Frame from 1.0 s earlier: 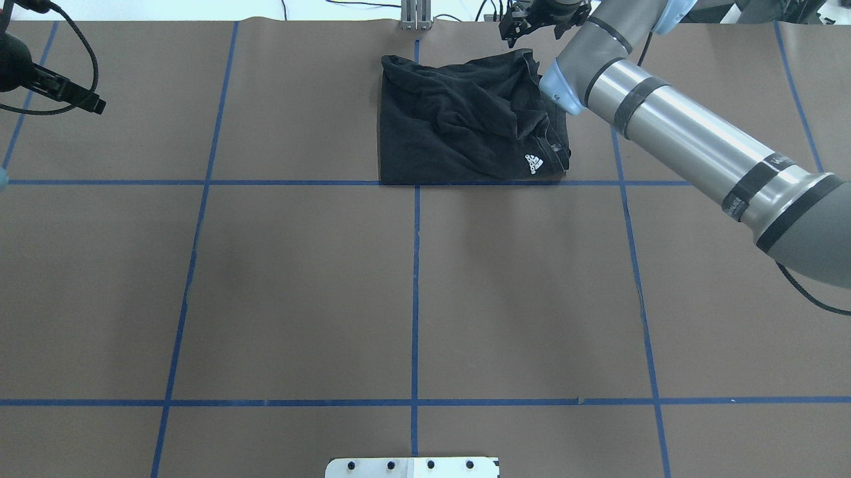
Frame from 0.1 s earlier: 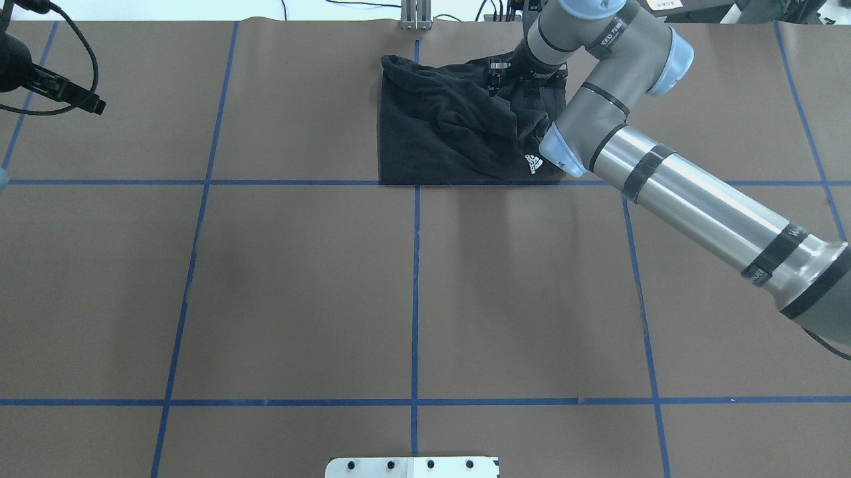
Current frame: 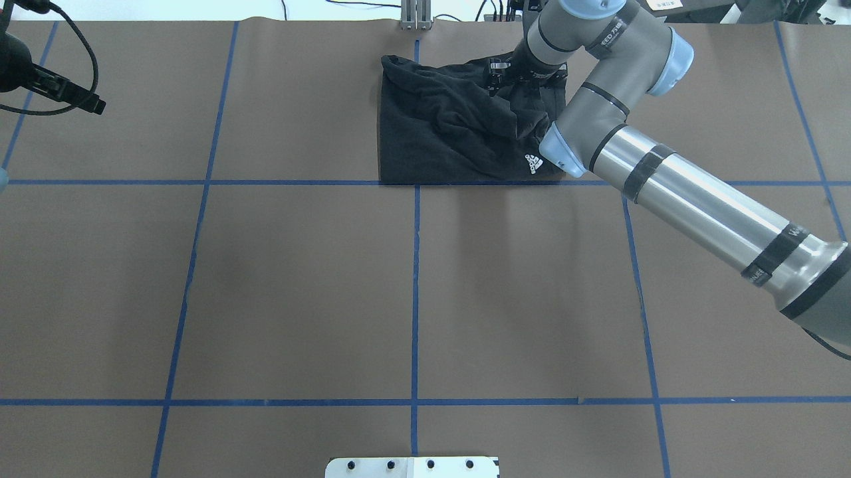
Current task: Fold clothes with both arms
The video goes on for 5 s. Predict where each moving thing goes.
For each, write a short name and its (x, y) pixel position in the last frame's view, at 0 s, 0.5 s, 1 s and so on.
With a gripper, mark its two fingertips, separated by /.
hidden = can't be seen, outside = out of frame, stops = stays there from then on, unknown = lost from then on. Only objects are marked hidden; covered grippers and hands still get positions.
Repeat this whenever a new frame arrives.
robot's left gripper: (50, 85)/(100, 108) (51, 86)/(100, 108) (51, 85)/(100, 108) (51, 85)/(100, 108) (50, 85)/(99, 107) (50, 85)/(99, 108) (49, 86)/(98, 108) (46, 87)/(96, 110) (45, 88)/(95, 111) (34, 89)/(85, 111) outside/(20, 100)
robot's right gripper: (490, 97)/(523, 98) (488, 111)/(513, 114) (484, 116)/(512, 119) (484, 119)/(513, 123) (490, 118)/(491, 118) (506, 94)/(506, 94) (516, 61)/(516, 61) (524, 48)/(525, 48) (514, 43)/(541, 43) (540, 28)/(584, 30) (623, 75)/(665, 76)

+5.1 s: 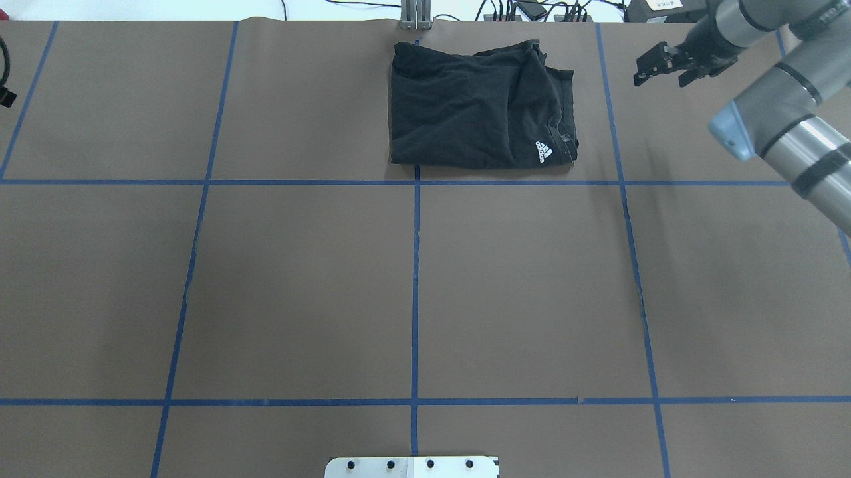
robot's left gripper: outside/(10, 100) outside outside outside outside outside outside stops
robot's right gripper: (633, 81)/(674, 81) (726, 111)/(770, 107) outside outside outside outside stops

